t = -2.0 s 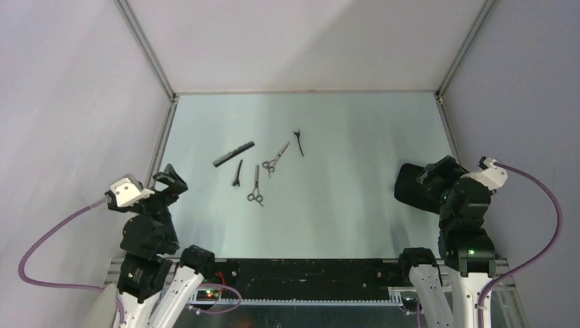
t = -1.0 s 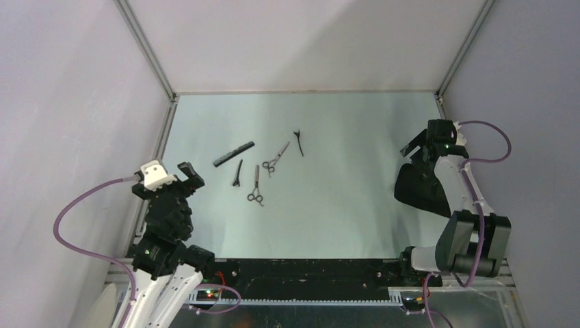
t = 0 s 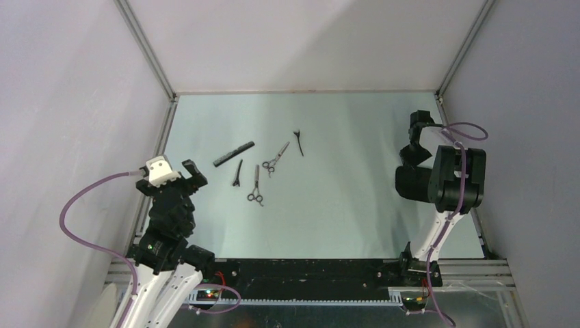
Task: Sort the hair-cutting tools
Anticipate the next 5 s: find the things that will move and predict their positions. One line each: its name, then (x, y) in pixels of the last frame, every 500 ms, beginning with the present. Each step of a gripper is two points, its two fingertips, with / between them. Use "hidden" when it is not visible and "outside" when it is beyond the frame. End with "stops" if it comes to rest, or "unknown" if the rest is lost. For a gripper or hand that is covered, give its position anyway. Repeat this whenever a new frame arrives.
black zip tool case: (425, 185) (400, 178) (356, 180) (334, 182) stops
black hair clip: (237, 173) (237, 173) (237, 173) (237, 173) (237, 173) (237, 173) (237, 173) (237, 173) (237, 173) (249, 170) (272, 151)
robot's left gripper: (163, 174)/(191, 161) (161, 174)/(189, 162) (162, 175)/(190, 162) (164, 174)/(193, 162) (190, 164)/(218, 159) (222, 156)/(247, 154) (230, 165)/(240, 164) (233, 168)/(239, 168) (241, 172)/(243, 171) (246, 173)/(246, 173) (274, 147)/(274, 147)
robot's right gripper: (406, 167)/(406, 167) (372, 167)/(372, 167) (324, 184)/(324, 184) (315, 200)/(315, 200) (315, 186)/(337, 172) (345, 172)/(369, 170) (344, 177)/(367, 177) (344, 177)/(367, 178) (347, 182)/(370, 182) (340, 184)/(363, 181) (315, 182)/(334, 175)

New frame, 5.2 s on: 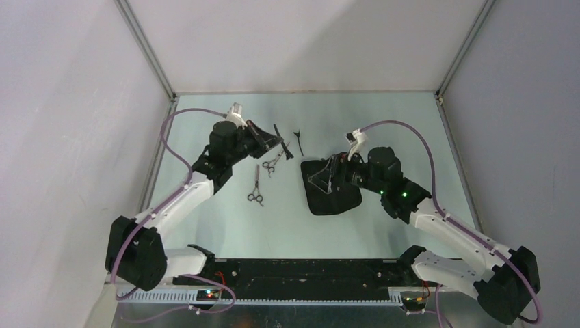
black zip tool case: (331, 185) (331, 185) (331, 185) (331, 185) (331, 185) (331, 185) (331, 185) (330, 185) (324, 185) (314, 184) (311, 185)
black hair clip: (283, 141) (296, 128) (303, 128) (308, 130) (312, 135) (329, 156) (344, 177) (340, 185) (332, 194) (327, 201) (324, 199)
robot's left gripper: (282, 139)/(282, 139) (295, 120)/(295, 120) (304, 124)/(304, 124) (309, 126)/(309, 126) (312, 131)/(312, 131) (295, 139)/(307, 136) (295, 183)/(307, 181) (302, 187)/(307, 186) (298, 183)/(298, 183) (287, 180)/(287, 180) (285, 183)/(285, 183)
robot's right gripper: (310, 178)/(324, 171) (309, 159)/(315, 153) (312, 152)/(316, 144) (312, 153)/(314, 147) (312, 153)/(312, 153) (329, 169)/(329, 169) (341, 187)/(341, 187) (339, 195)/(339, 195) (334, 205)/(334, 205) (331, 219)/(331, 219) (326, 211)/(326, 211)

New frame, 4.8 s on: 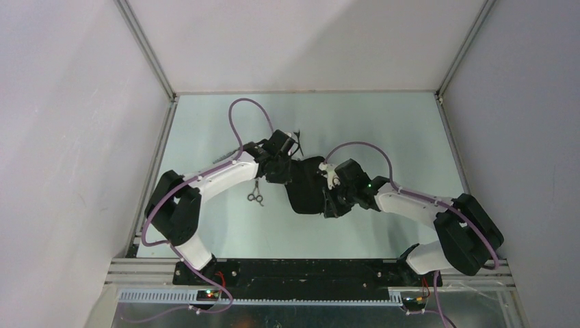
black hair clip: (324, 201) (323, 195) (321, 191) (320, 189) (316, 192) (322, 199) (322, 198) (320, 195) (321, 190) stops
robot's right gripper: (326, 215)/(326, 215) (323, 205)/(323, 205) (317, 206)/(317, 206) (321, 197)/(321, 197) (319, 203)/(319, 203) (320, 213)/(320, 213) (317, 208)/(317, 208) (315, 206)/(315, 206) (317, 200)/(317, 200) (327, 199)/(327, 199) (325, 196)/(325, 196)

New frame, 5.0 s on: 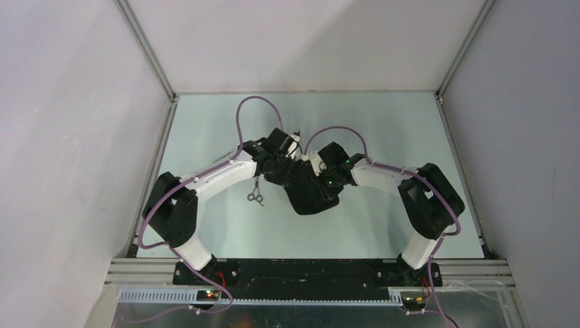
black hair clip: (299, 142) (299, 142) (299, 142) (299, 142) (299, 142) (299, 142) (299, 142) (299, 142) (299, 142) hidden (296, 127)
robot's left gripper: (285, 185)/(285, 185) (286, 188)/(286, 188) (285, 188)/(285, 188) (285, 190)/(285, 190) (287, 196)/(288, 196) (274, 162)/(295, 167) (291, 145)/(306, 146) (294, 151)/(304, 152) (298, 152)/(299, 152) (288, 154)/(288, 154) (282, 134)/(282, 134)
robot's right gripper: (325, 196)/(325, 196) (326, 188)/(326, 188) (329, 185)/(329, 185) (330, 185)/(331, 183) (340, 186)/(350, 179) (353, 168)/(374, 164) (364, 169)/(387, 170) (367, 174)/(390, 176) (369, 175)/(391, 178) (362, 175)/(383, 175) (350, 167)/(366, 155)

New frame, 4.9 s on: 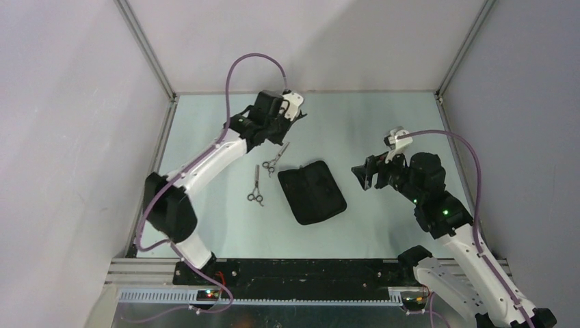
black hair clip: (294, 123) (308, 147) (313, 153) (318, 160) (324, 169) (329, 177) hidden hidden hidden hidden hidden
robot's left gripper: (283, 134)/(283, 134) (288, 150)/(288, 150) (294, 157)/(294, 157) (295, 161)/(295, 161) (292, 156)/(295, 163) (264, 129)/(280, 141) (274, 148)/(289, 155) (282, 173)/(291, 175) (283, 191)/(292, 192) (280, 168)/(292, 168) (288, 171)/(297, 171)
robot's right gripper: (353, 167)/(370, 158) (337, 167)/(346, 151) (329, 164)/(332, 153) (327, 162)/(328, 158) (327, 169)/(327, 169) (331, 183)/(331, 183) (332, 195)/(332, 195) (335, 203)/(335, 203) (338, 202)/(338, 202) (342, 201)/(342, 201) (336, 200)/(336, 200)

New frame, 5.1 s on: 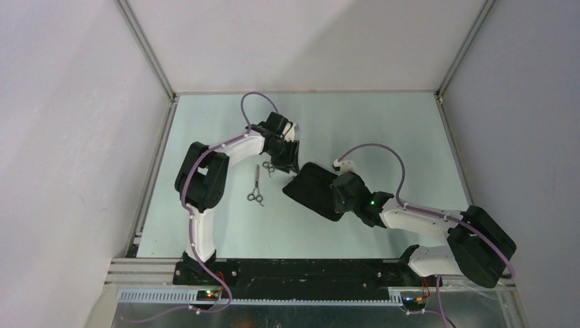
black hair clip: hidden hidden hidden hidden hidden (319, 182) (319, 183) (324, 185) (330, 189) stops
robot's left gripper: (290, 171)/(298, 172) (296, 173)/(299, 174) (295, 174)/(295, 174) (294, 175)/(294, 175) (295, 175)/(295, 175) (295, 175)/(295, 175) (295, 175)/(295, 175) (297, 176)/(297, 176) (303, 179)/(308, 181) (254, 163)/(274, 163) (249, 182)/(263, 182)
robot's right gripper: (335, 200)/(335, 200) (333, 197)/(333, 197) (330, 192)/(330, 192) (345, 186)/(345, 186) (338, 180)/(338, 180) (332, 177)/(332, 177) (329, 182)/(330, 176) (344, 159)/(351, 151) (355, 162)/(370, 158) (359, 162)/(385, 160) (358, 169)/(383, 170)

